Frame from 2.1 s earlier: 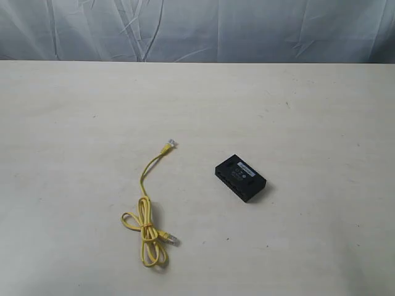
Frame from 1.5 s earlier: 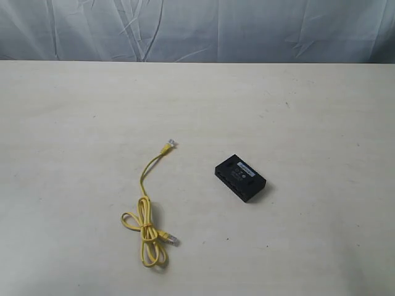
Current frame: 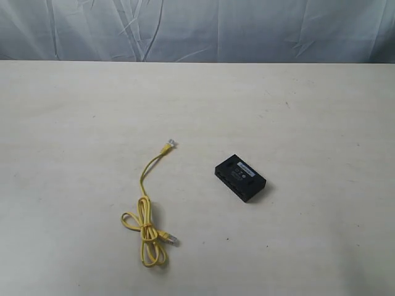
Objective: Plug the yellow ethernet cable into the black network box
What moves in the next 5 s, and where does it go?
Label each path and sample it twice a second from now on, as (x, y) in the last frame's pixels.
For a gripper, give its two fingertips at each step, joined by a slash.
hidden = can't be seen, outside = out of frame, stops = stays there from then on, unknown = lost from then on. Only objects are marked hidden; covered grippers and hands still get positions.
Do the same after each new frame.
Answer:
yellow ethernet cable: (147, 217) (147, 217) (147, 217) (147, 217) (128, 226) (114, 235) (113, 239) (115, 241) (124, 244) (138, 247) (146, 245)
robot's left gripper: outside (97, 146)/(98, 146) (154, 156)/(166, 164) (154, 155)/(165, 165) (150, 167)/(151, 169) (151, 166)/(152, 167) (168, 177)/(169, 178) (176, 169)/(176, 170) (182, 186)/(182, 188) (196, 191)/(197, 192) (201, 196)/(202, 197)
robot's right gripper: outside outside outside outside outside outside outside outside (272, 150)/(272, 150) (253, 159)/(253, 159) (249, 165)/(249, 165)

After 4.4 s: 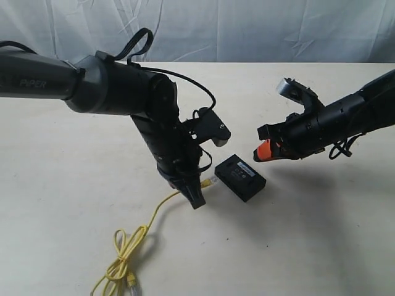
yellow ethernet cable: (136, 248) (144, 245) (152, 243) (152, 232) (144, 222) (140, 220) stops
black network box: (241, 178) (240, 177) (239, 176) (236, 176) (232, 177) stops
robot's left gripper: (193, 193)/(194, 194) (198, 196)/(199, 198) (206, 185)/(207, 186) (201, 184)/(201, 185) (202, 160)/(205, 172) (112, 107)/(113, 108) outside outside stops
robot's right gripper: (255, 157)/(255, 157) (250, 165)/(250, 165) (249, 165)/(249, 165) (243, 172)/(243, 172) (244, 172)/(244, 172) (288, 130)/(288, 130) outside outside outside outside outside

